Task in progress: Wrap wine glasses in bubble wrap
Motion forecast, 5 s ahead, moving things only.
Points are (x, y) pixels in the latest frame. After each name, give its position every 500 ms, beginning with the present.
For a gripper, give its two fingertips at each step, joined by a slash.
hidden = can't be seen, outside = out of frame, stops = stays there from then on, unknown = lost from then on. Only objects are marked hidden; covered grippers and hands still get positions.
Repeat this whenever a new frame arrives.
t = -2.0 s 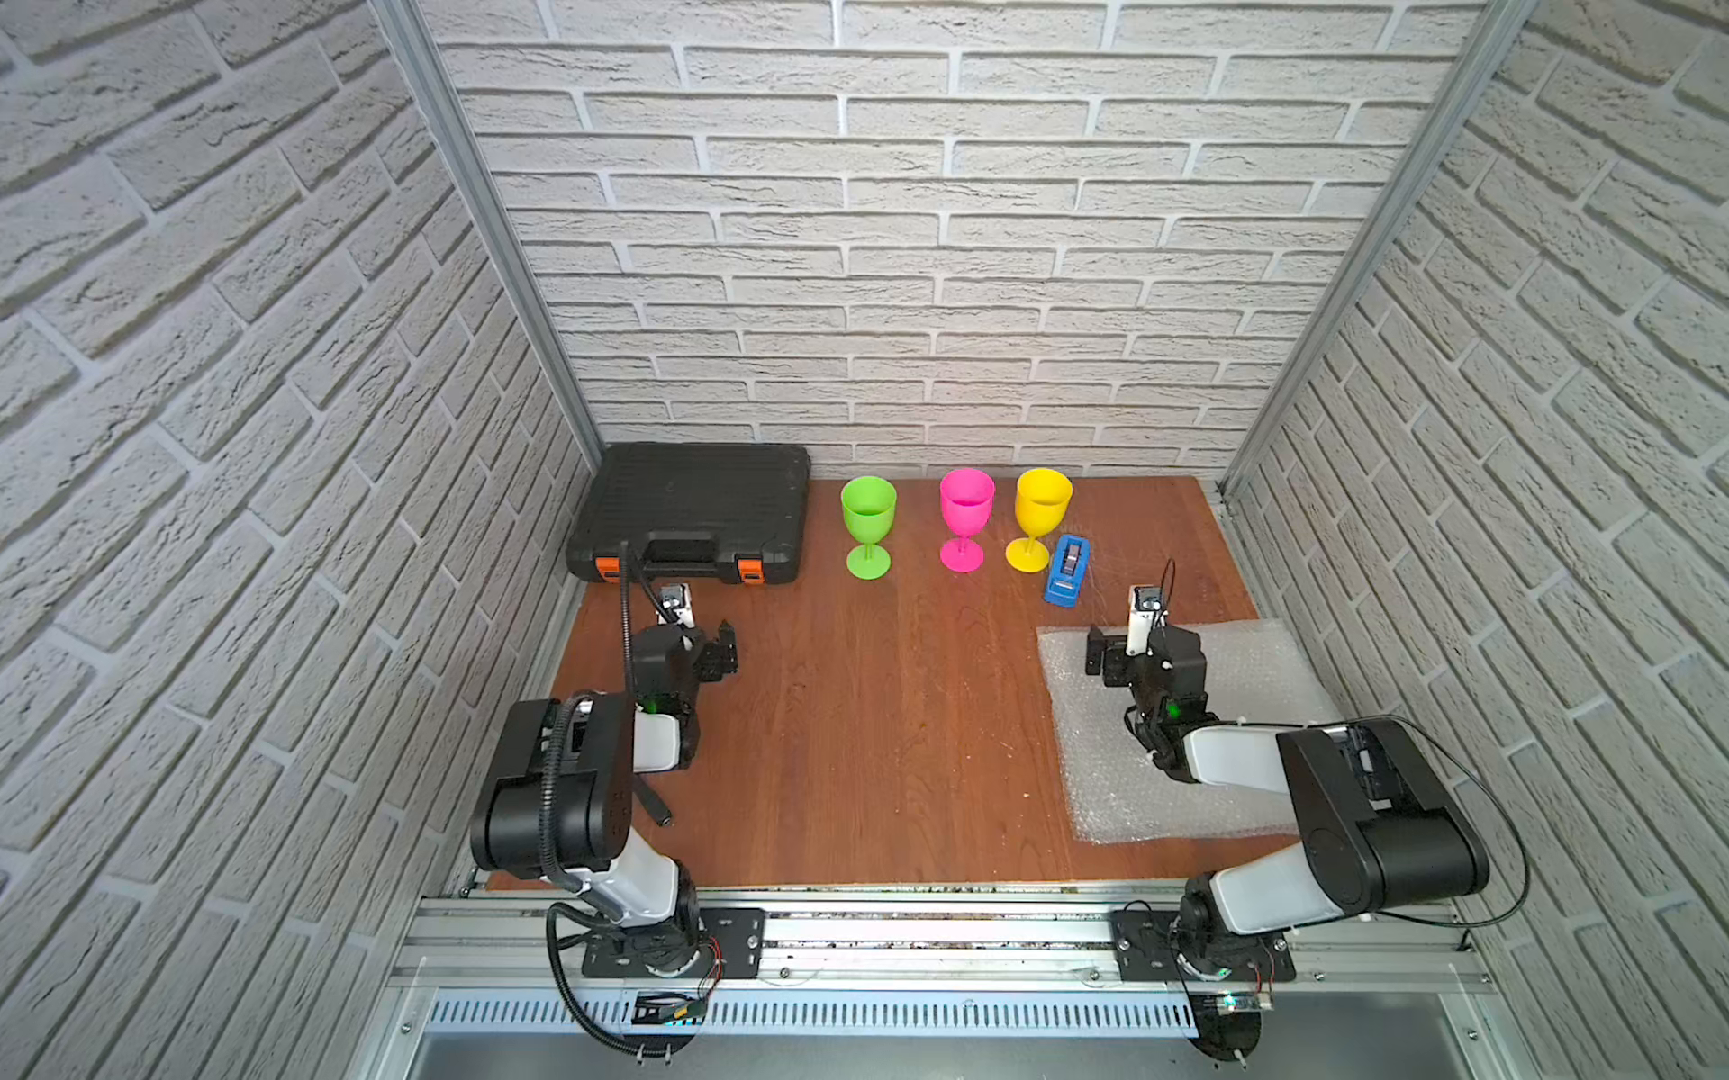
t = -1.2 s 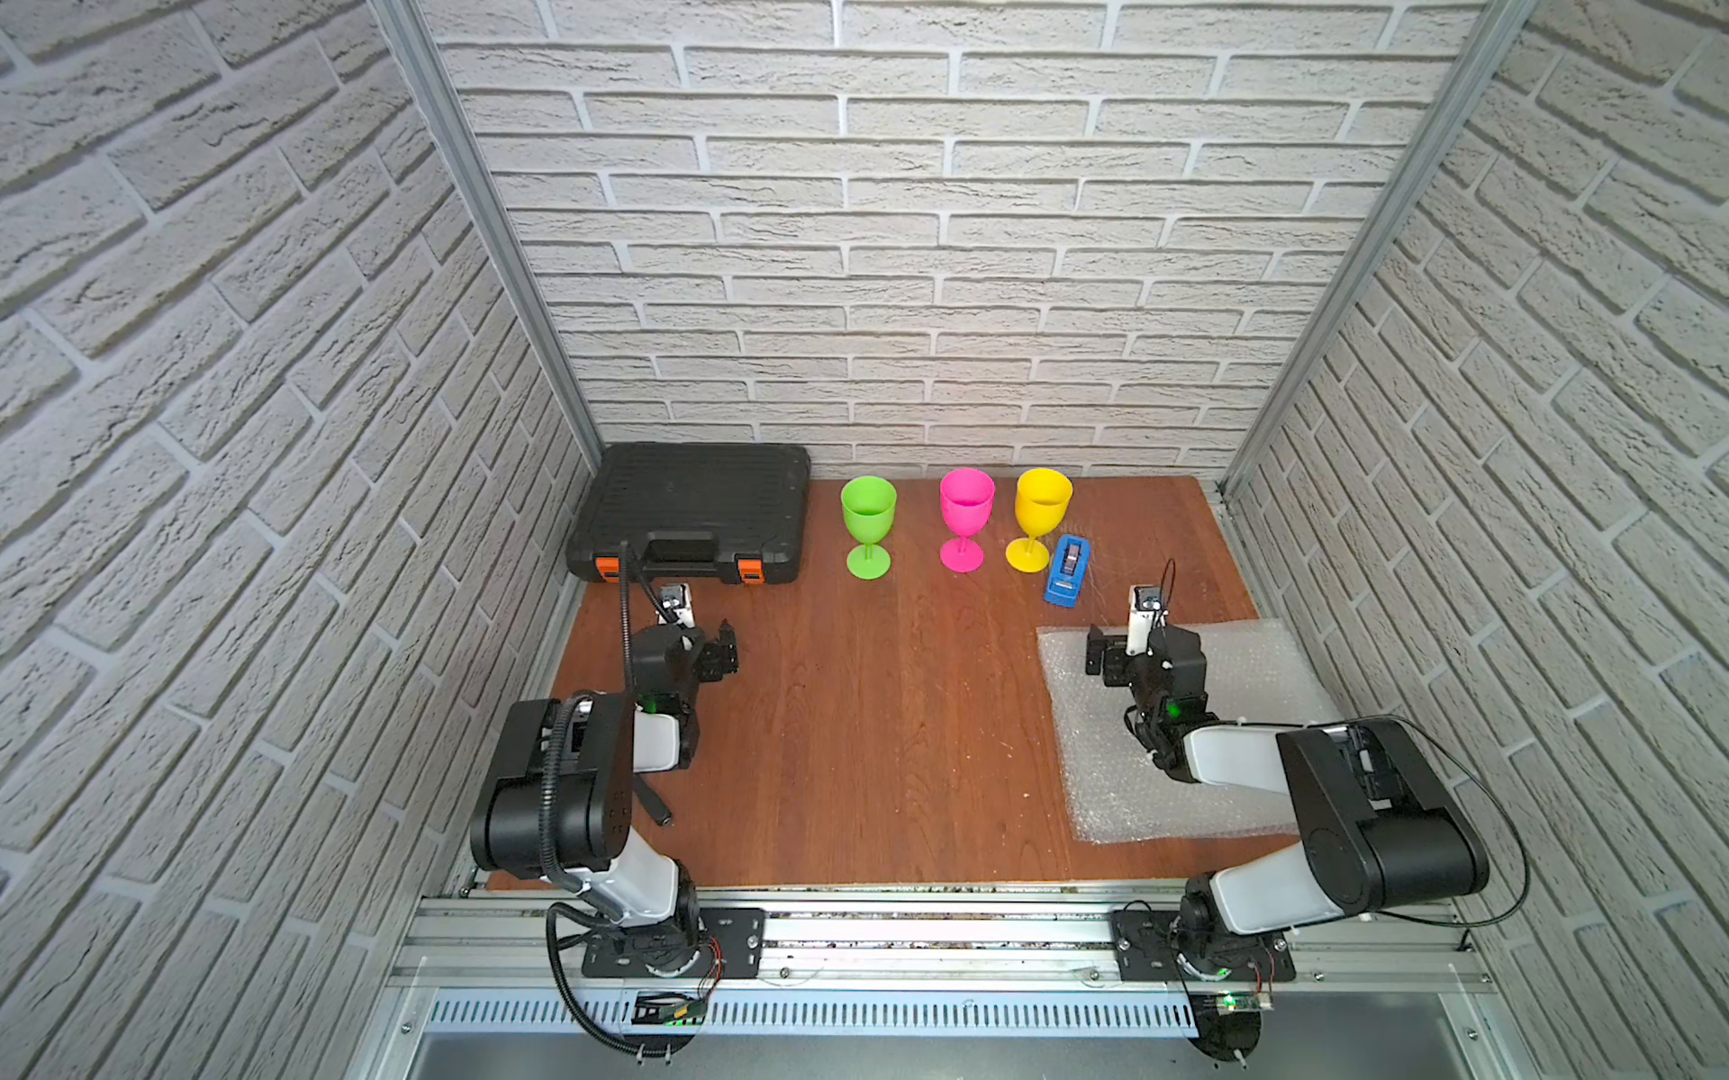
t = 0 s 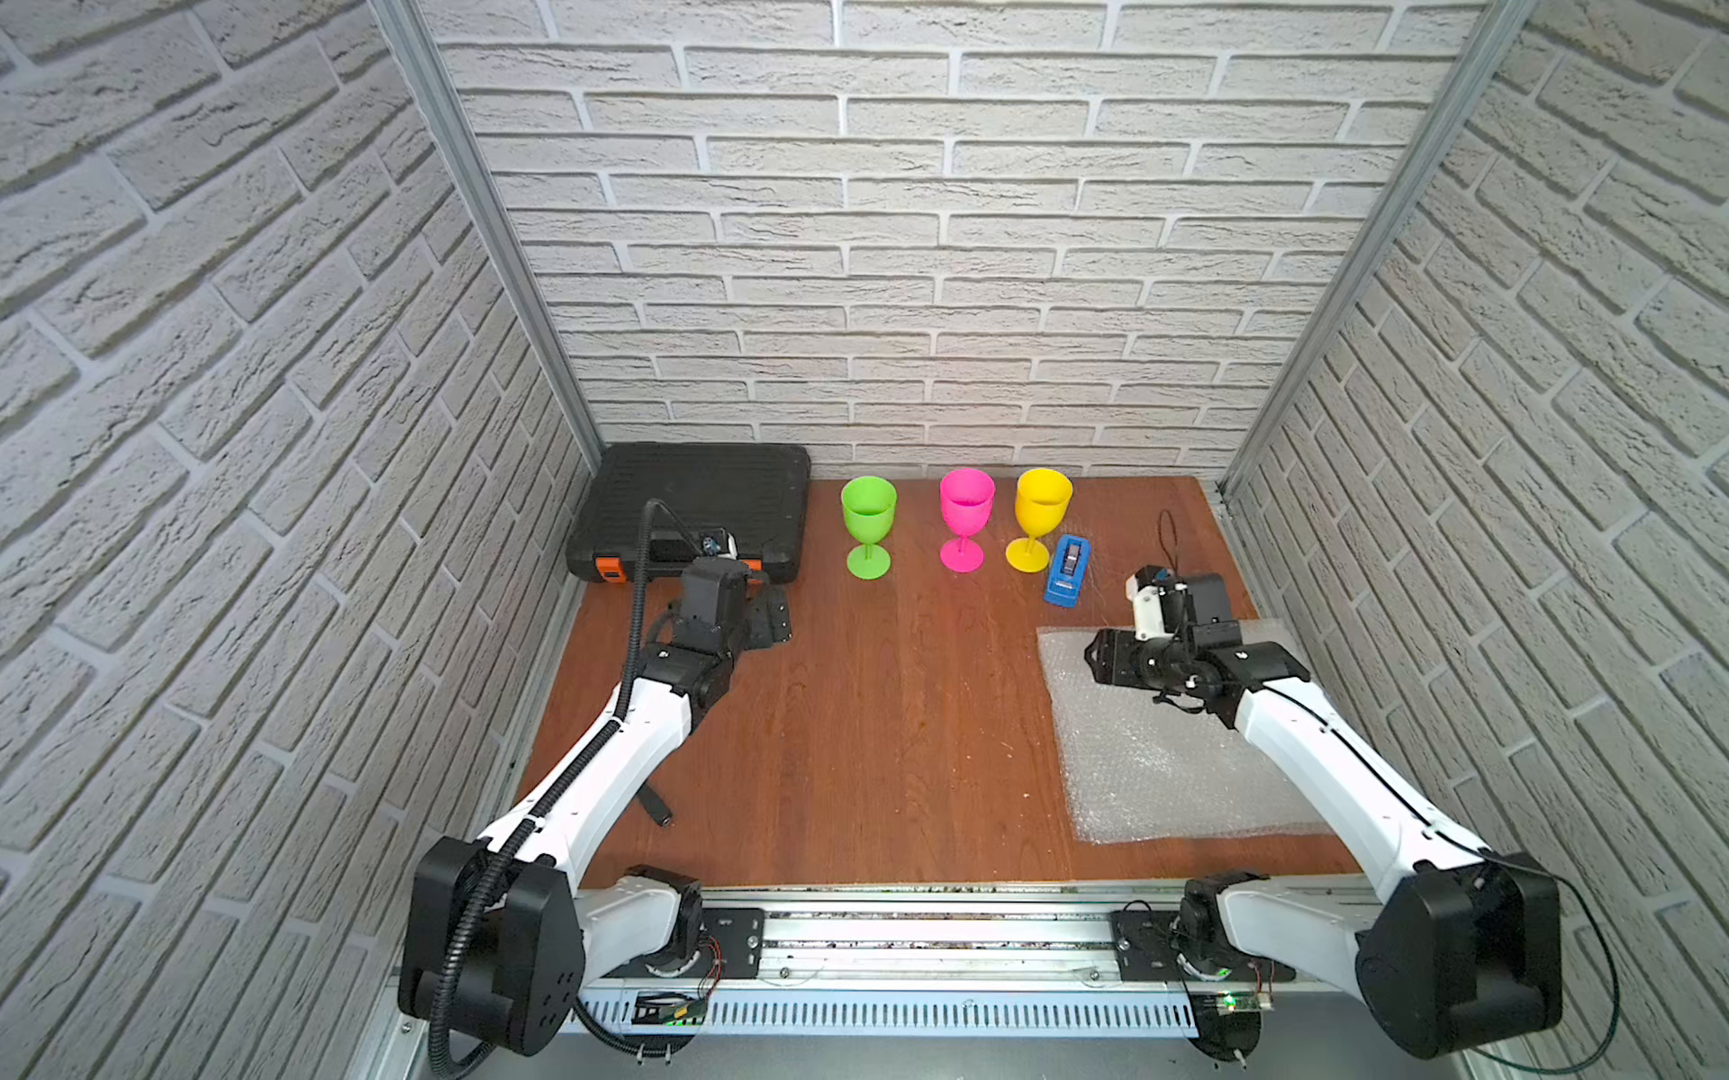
bubble wrap sheet: (1199, 729) (1199, 729) (1197, 729) (1201, 724) (1141, 721) (1004, 731) (925, 738) (914, 739) stops
robot's left gripper: (707, 605)/(774, 598) (733, 654)/(798, 641) (734, 655)/(798, 642) (733, 659)/(798, 646) (730, 644)/(796, 632) (726, 654)/(789, 642) (723, 665)/(781, 653) (750, 686)/(792, 677) (762, 707)/(798, 700) stops
robot's right gripper: (1085, 654)/(1128, 659) (1058, 710)/(1087, 710) (1074, 714)/(1077, 714) (1110, 688)/(1110, 688) (1055, 648)/(1055, 648) (872, 674)/(873, 674) (791, 682)/(797, 682) (892, 643)/(918, 645) (996, 684)/(1025, 690) (1022, 693)/(1057, 700) (1026, 605)/(1076, 615)

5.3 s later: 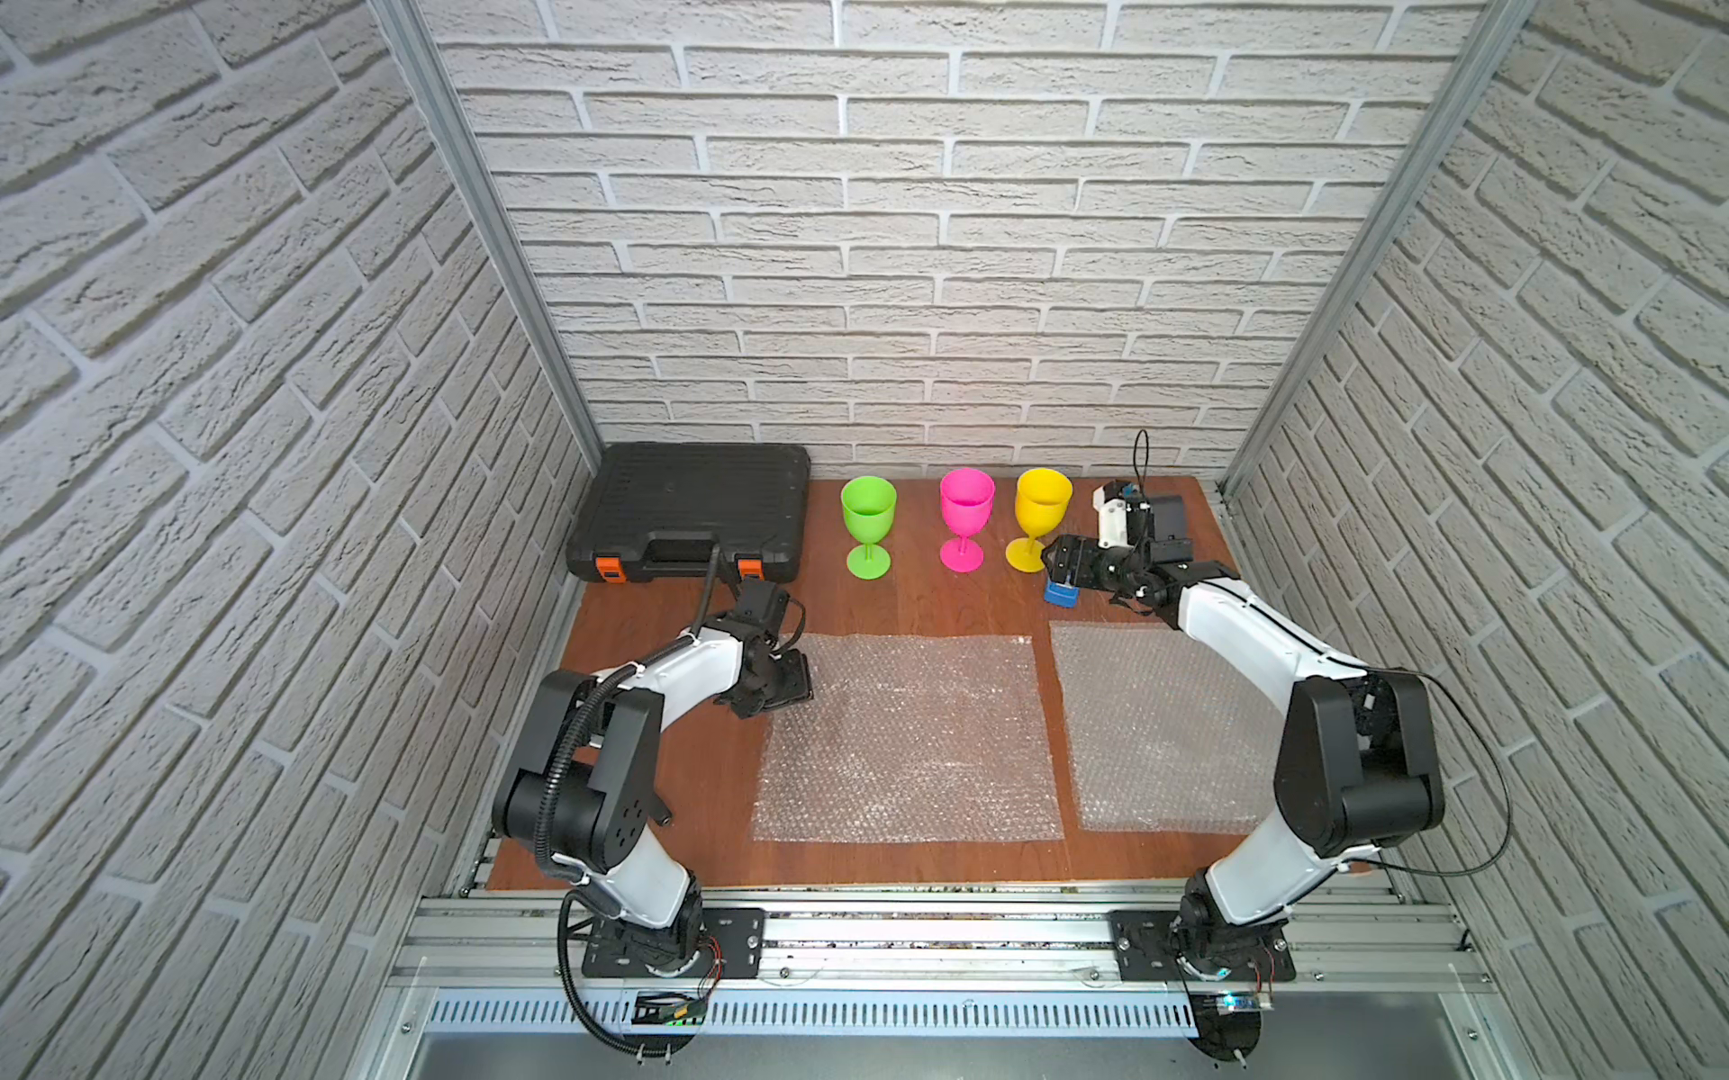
yellow plastic wine glass: (1037, 513) (1036, 511) (1036, 509) (1035, 508) (1035, 505) (1057, 498) (1053, 542) (959, 640) (866, 711) (833, 731) (832, 732)
robot's left gripper: (771, 705)/(808, 694) (758, 697)/(799, 684) (749, 698)/(793, 684) (745, 700)/(790, 687) (744, 700)/(788, 686) (738, 695)/(783, 681) (721, 690)/(767, 675) (725, 697)/(771, 681) (743, 740)/(787, 723) (743, 751)/(775, 737) (750, 757)/(780, 744)
robot's right gripper: (1043, 554)/(1091, 562) (1023, 532)/(1071, 522) (1020, 524)/(1066, 513) (1018, 504)/(1057, 492) (1021, 503)/(1053, 492) (1039, 498)/(1075, 486) (1044, 526)/(1081, 517) (938, 632)/(972, 632) (826, 685)/(866, 692) (805, 710)/(849, 723) (808, 706)/(866, 722)

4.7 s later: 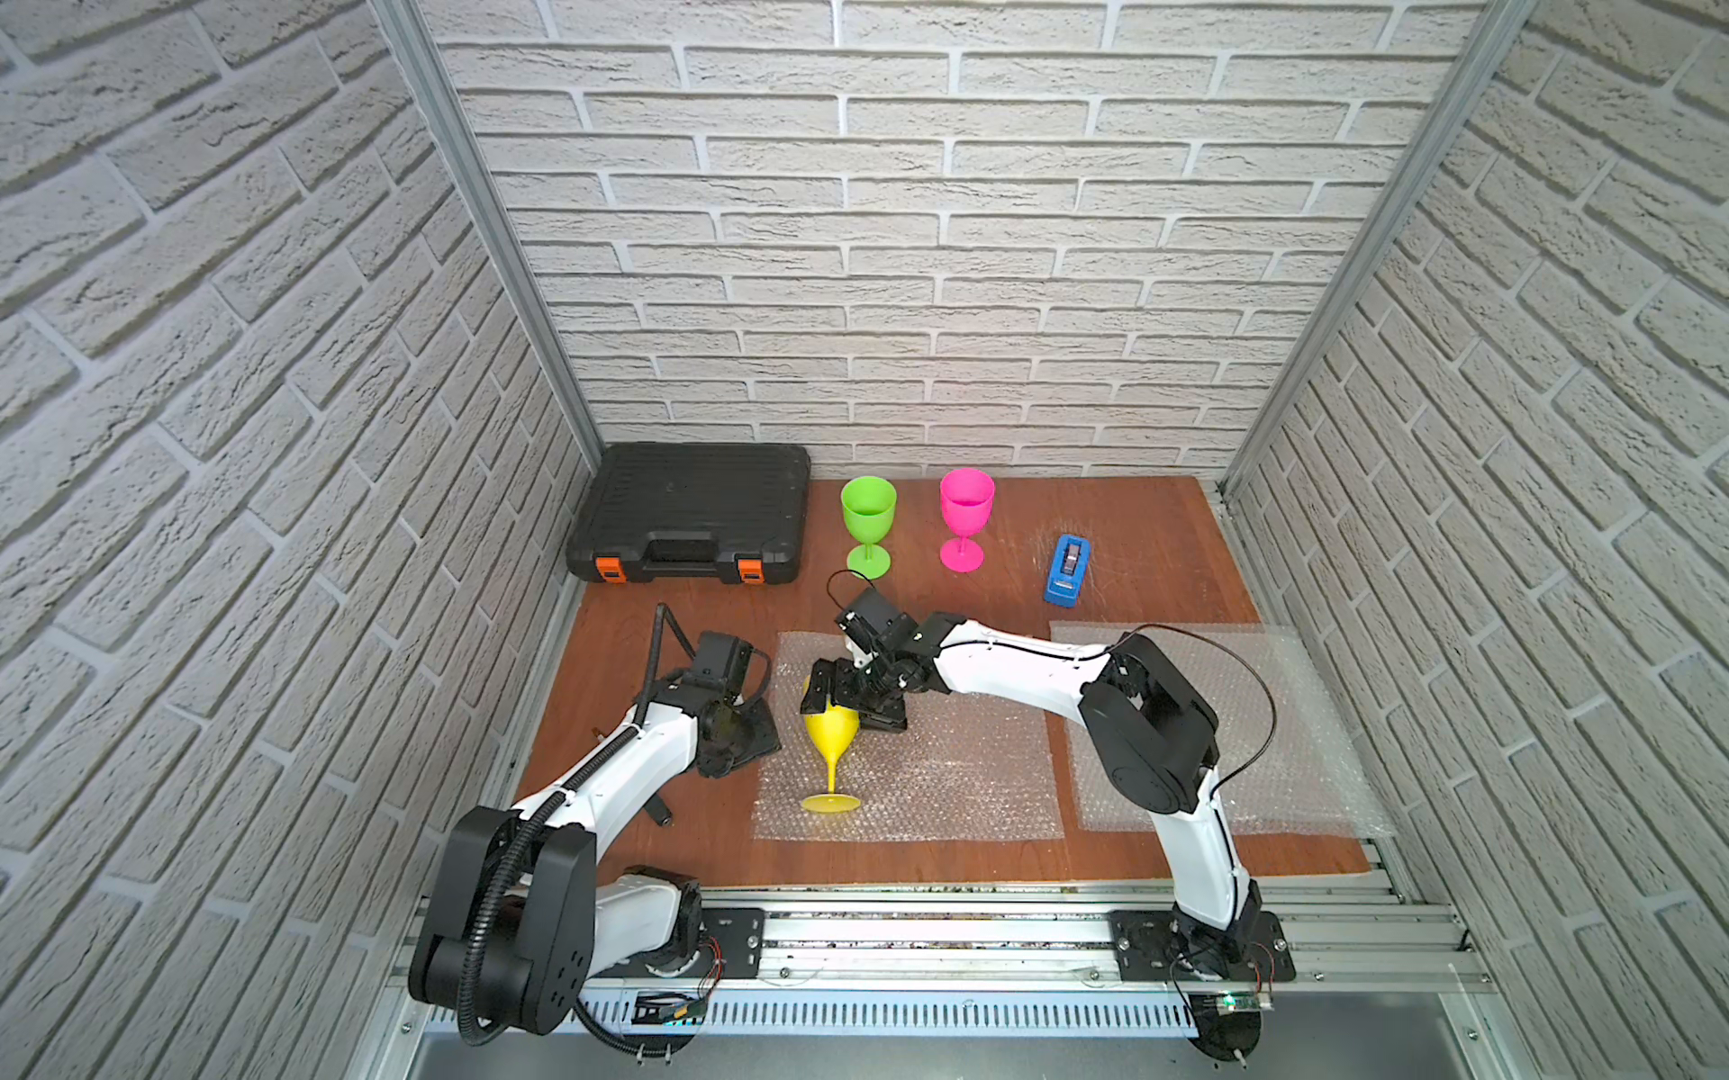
yellow plastic wine glass: (832, 732) (832, 732) (832, 732) (832, 732) (832, 732) (832, 729) (846, 729) (873, 726) stops
bubble wrap sheet: (905, 740) (905, 740) (905, 740) (905, 740) (905, 740) (910, 737) (929, 737) stops
robot's left gripper: (745, 755)/(775, 741) (754, 753)/(782, 740) (766, 745)/(780, 740) (753, 745)/(781, 738) (768, 739)/(775, 737) (785, 724)/(785, 724) (819, 716)/(820, 716) (871, 699)/(871, 699) (903, 702)/(903, 702) stops
robot's right gripper: (803, 709)/(858, 725) (812, 687)/(872, 705) (873, 694)/(923, 709) (875, 705)/(920, 718) (878, 710)/(920, 722) (883, 717)/(920, 726) (895, 731)/(923, 736) (896, 735)/(920, 740) (912, 737)/(934, 743) (912, 681)/(929, 691) (903, 685)/(909, 690)

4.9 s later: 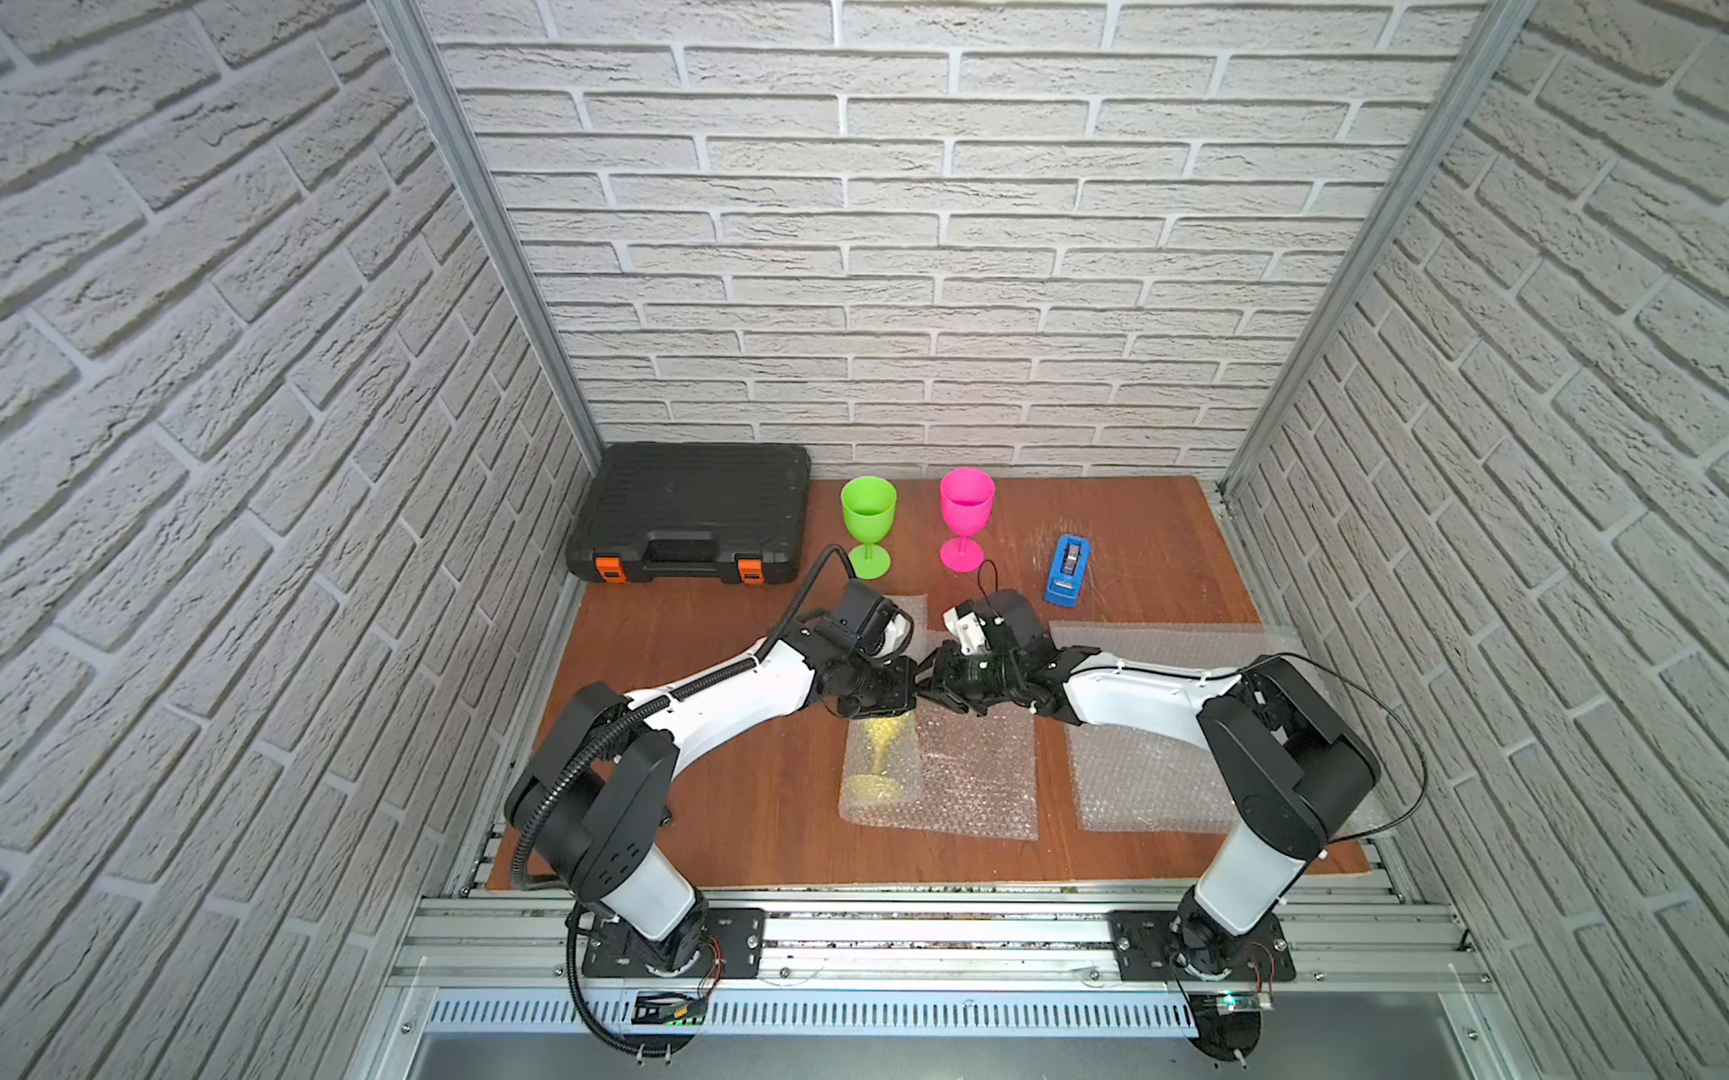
bubble wrap sheet: (940, 729) (929, 734) (929, 736) (929, 737) (927, 735) (922, 732) (918, 732) stops
robot's left gripper: (915, 705)/(915, 705) (884, 695)/(919, 692) (850, 689)/(914, 688) (869, 700)/(931, 700) (877, 708)/(929, 703) (873, 709)/(911, 694) (866, 712)/(894, 693) stops
robot's right gripper: (901, 684)/(911, 691) (917, 702)/(918, 702) (929, 713)/(929, 713) (938, 716)/(938, 716) (954, 721)/(957, 722) (956, 704)/(969, 707) (914, 761)/(917, 762) (896, 784)/(897, 784) (902, 812)/(904, 813) (894, 722)/(896, 723) (892, 684)/(894, 684)

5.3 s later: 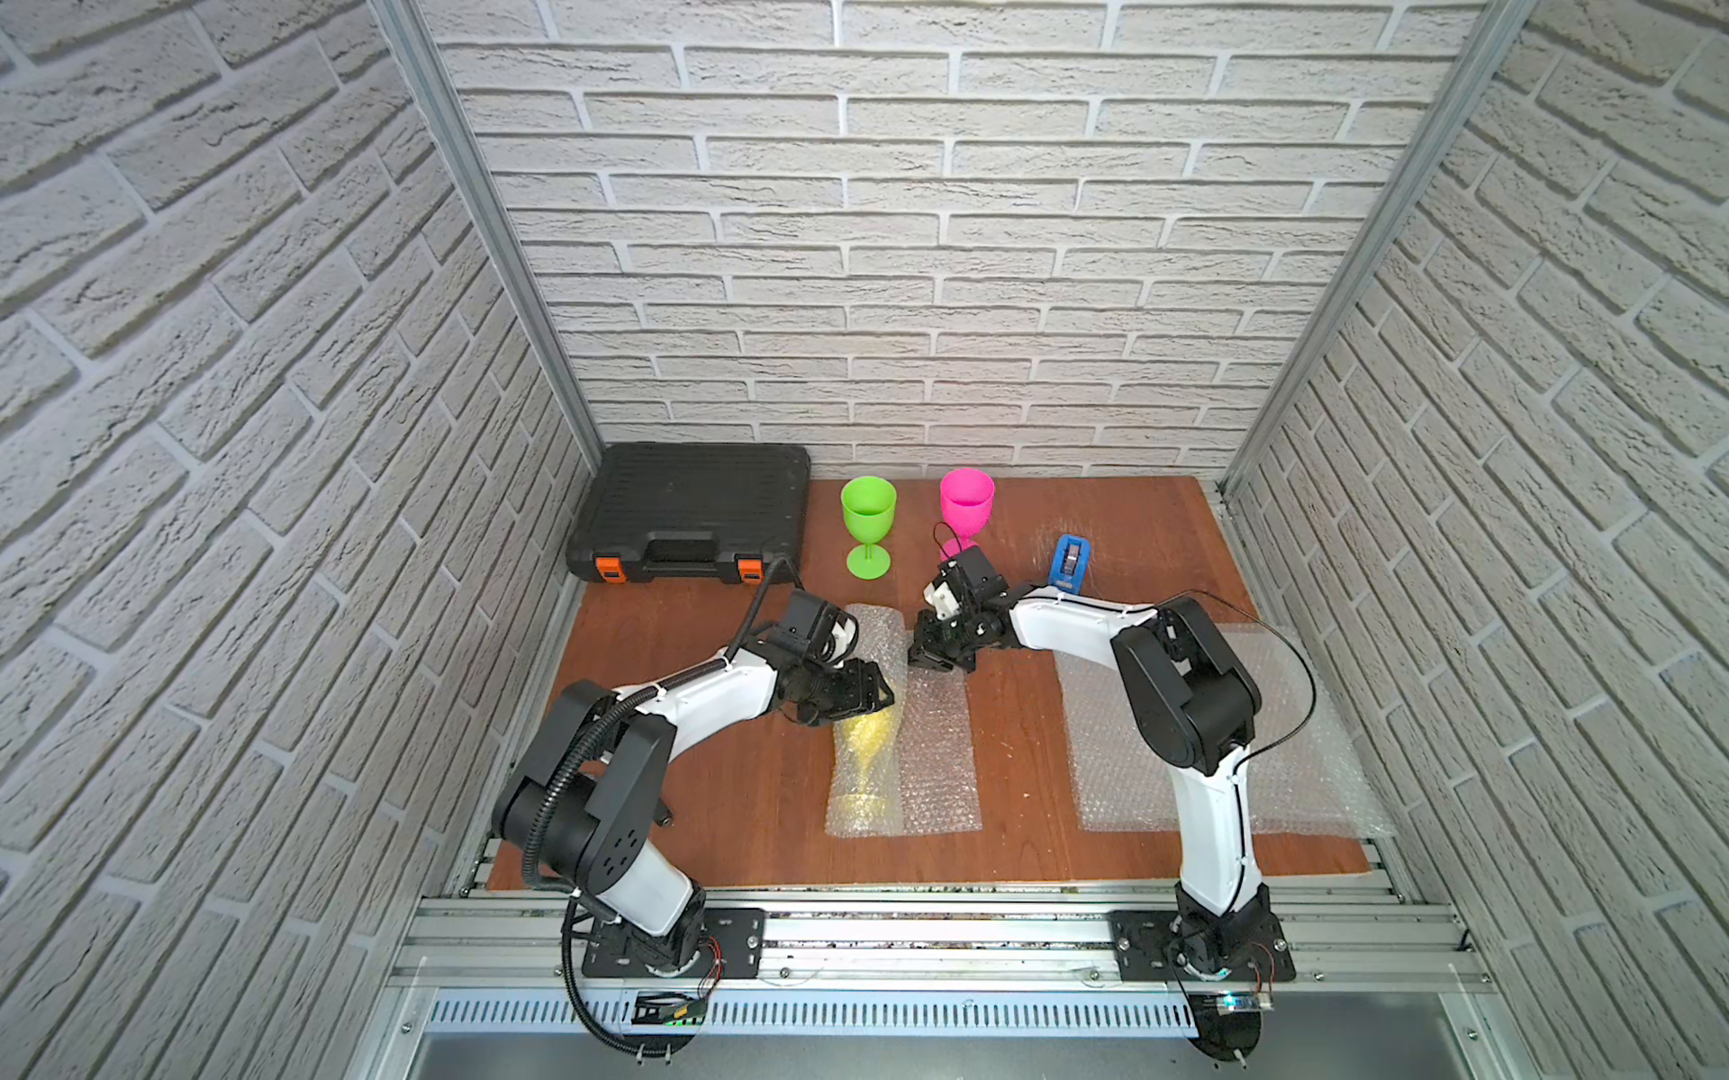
yellow plastic wine glass: (867, 745) (867, 745) (867, 745) (871, 747) (874, 747) (874, 747) (874, 751) (878, 751) (894, 742) (910, 740) (916, 737)
robot's left gripper: (852, 711)/(890, 701) (848, 706)/(895, 701) (845, 707)/(895, 701) (832, 710)/(894, 704) (825, 697)/(889, 690) (826, 709)/(889, 693) (837, 706)/(895, 690) (844, 704)/(900, 689) (836, 690)/(899, 673) (860, 694)/(917, 678) (875, 688)/(925, 676)
robot's right gripper: (903, 661)/(905, 662) (930, 674)/(938, 677) (898, 732)/(920, 741) (896, 737)/(901, 739) (916, 736)/(921, 738) (927, 740)/(931, 742) (914, 719)/(929, 726) (905, 728)/(910, 730) (921, 725)/(923, 725) (935, 726)/(938, 728) (953, 715)/(983, 727)

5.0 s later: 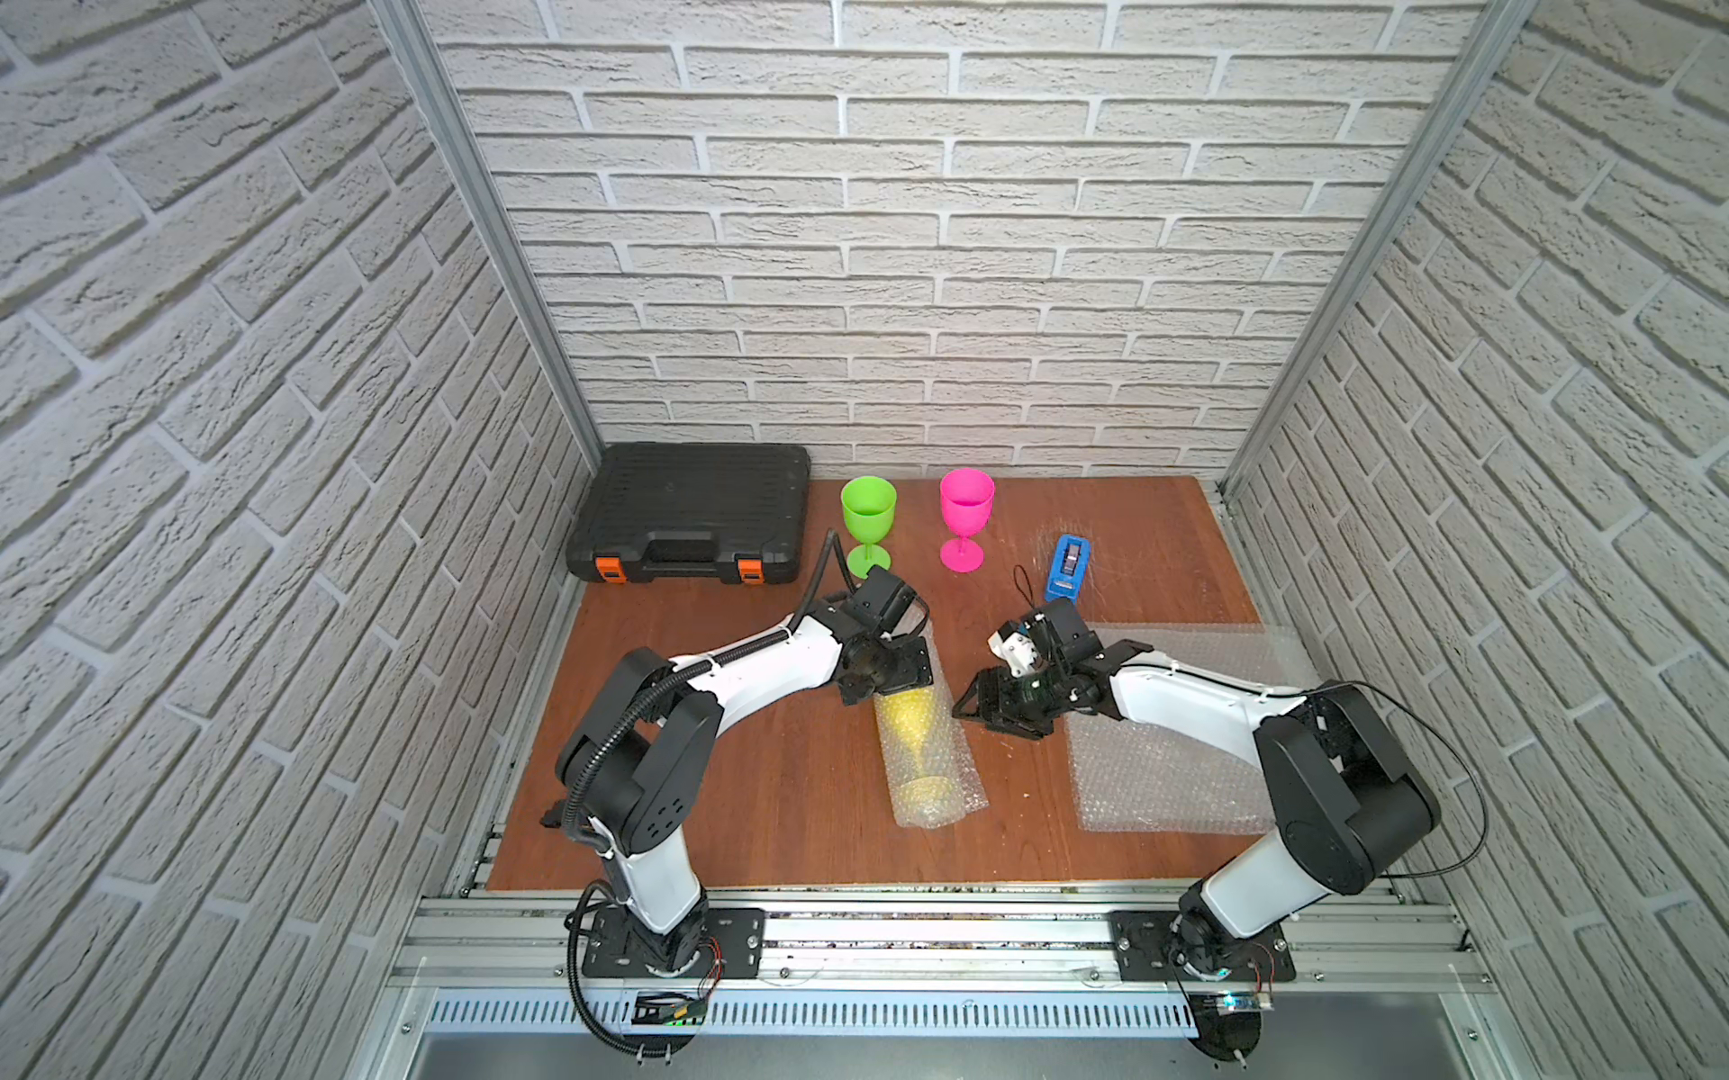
yellow plastic wine glass: (916, 737) (913, 732) (913, 734) (913, 734) (920, 726) (944, 721) (962, 726) stops
robot's left gripper: (875, 688)/(925, 676) (875, 684)/(926, 675) (876, 684)/(926, 676) (872, 684)/(925, 675) (821, 647)/(882, 632) (797, 592)/(850, 602) (887, 630)/(909, 687) (856, 624)/(881, 678) (901, 644)/(916, 690) (913, 667)/(922, 711) (914, 691)/(917, 713)
robot's right gripper: (953, 715)/(983, 727) (932, 721)/(969, 738) (932, 742)/(950, 751) (938, 742)/(939, 742) (948, 728)/(948, 728) (976, 705)/(976, 705) stops

